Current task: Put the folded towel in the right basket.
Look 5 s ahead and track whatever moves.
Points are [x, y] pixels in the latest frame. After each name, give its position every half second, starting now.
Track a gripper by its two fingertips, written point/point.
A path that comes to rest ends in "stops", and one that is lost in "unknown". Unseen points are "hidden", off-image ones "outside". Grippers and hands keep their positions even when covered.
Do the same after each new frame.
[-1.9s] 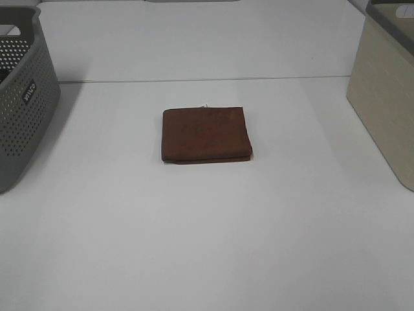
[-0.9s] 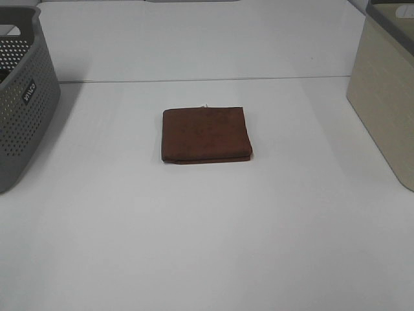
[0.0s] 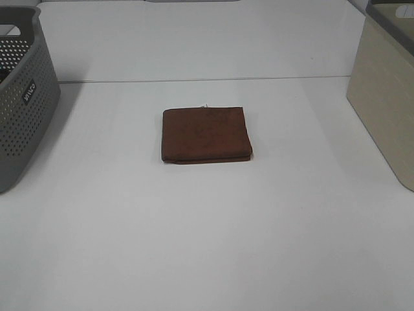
black robot gripper: outside outside outside outside outside outside outside outside outside [257, 87]/[289, 99] [241, 120]/[270, 133]

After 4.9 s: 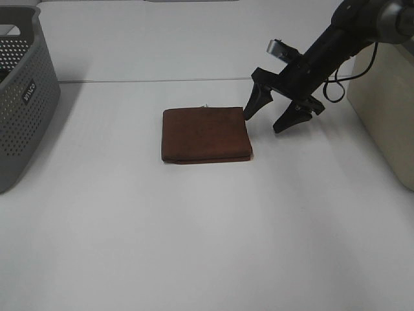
folded brown towel: [206, 135] [206, 135] [207, 133] [237, 97] [297, 38] [338, 5] hidden hidden hidden hidden hidden
black robot gripper: [246, 119]/[276, 132] [227, 123]/[253, 135] [230, 123]/[241, 125] [245, 81]/[249, 79] [258, 40]/[262, 38] outside outside outside outside outside outside

